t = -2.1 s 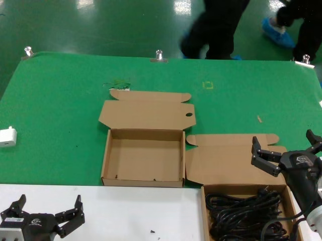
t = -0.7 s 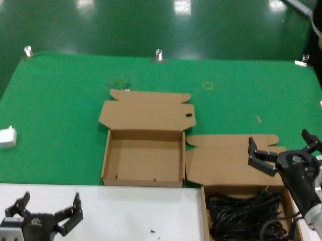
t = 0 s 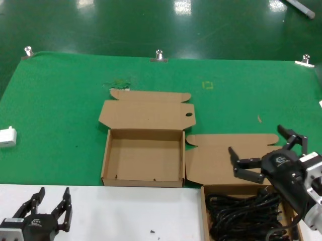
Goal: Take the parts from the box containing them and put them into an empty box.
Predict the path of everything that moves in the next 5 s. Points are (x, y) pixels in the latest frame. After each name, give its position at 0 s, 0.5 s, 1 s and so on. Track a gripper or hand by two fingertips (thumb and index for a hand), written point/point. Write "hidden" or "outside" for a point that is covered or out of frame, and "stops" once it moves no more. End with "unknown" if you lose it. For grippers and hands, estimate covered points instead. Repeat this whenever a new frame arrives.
bundled black power cable: (246, 211) (246, 211) (246, 211) (246, 211) (246, 211) (246, 211) (246, 211) (245, 211) (245, 211) (245, 210) (240, 200)
robot's left gripper: (46, 189)/(70, 190) (55, 188)/(62, 188) stops
robot's right gripper: (229, 151)/(274, 129) (214, 185)/(242, 140) (231, 222)/(231, 167) (266, 231)/(245, 181) (273, 232)/(246, 187) (270, 223)/(240, 182) (260, 224)/(232, 186) (260, 229)/(238, 197) (249, 221)/(239, 207) (244, 216)/(241, 211) (246, 212)/(243, 207)

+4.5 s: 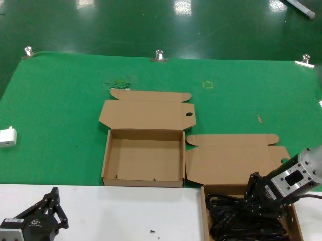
bundled black power cable: (245, 210) (240, 200) (235, 190) (214, 172) (190, 154) (175, 147) (167, 145) (158, 144) (155, 153) (154, 163) (152, 157)
hand on the left: outside outside (31, 45)/(23, 58) (56, 5)/(51, 12) (8, 6)/(5, 15) outside outside outside outside outside outside
robot's right gripper: (244, 216)/(241, 211) (246, 212)/(243, 207) (239, 197)/(236, 193) (209, 176)/(207, 172) (186, 159)/(184, 155) (168, 152)/(166, 148) (156, 149)/(155, 144) (149, 150)/(148, 146) (148, 168)/(147, 164) (149, 170)/(148, 166) (147, 164)/(146, 160)

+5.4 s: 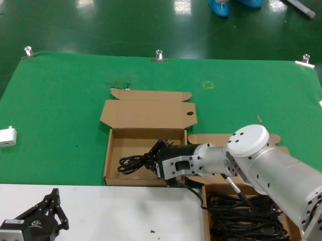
bundled black power cable: (149, 159) (149, 158) (149, 157) (150, 158) (145, 164) stops
robot's left gripper: (57, 189)/(60, 189) (57, 189)/(60, 189) (57, 189)/(60, 189) (57, 189)/(60, 189) (57, 189)/(60, 189) (57, 189)/(61, 189) (52, 189)/(64, 190) (43, 191)/(72, 192) (33, 194)/(79, 196) (29, 196)/(81, 198) (29, 196)/(81, 198)
robot's right gripper: (143, 165)/(142, 161) (142, 164)/(142, 160) (143, 163)/(143, 159) (145, 160)/(145, 156) (144, 161)/(144, 152) (146, 169)/(145, 145) (148, 176)/(147, 139) (143, 182)/(144, 140) (125, 189)/(140, 146) (129, 179)/(158, 143) (159, 162)/(197, 137)

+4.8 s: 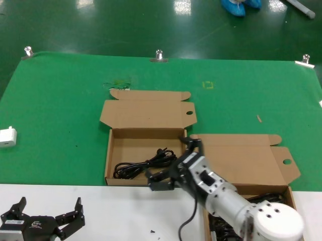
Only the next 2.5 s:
robot's right gripper: (145, 169)/(179, 139) (188, 153)/(230, 135) (246, 141)/(296, 134) (254, 140)/(305, 133) stops

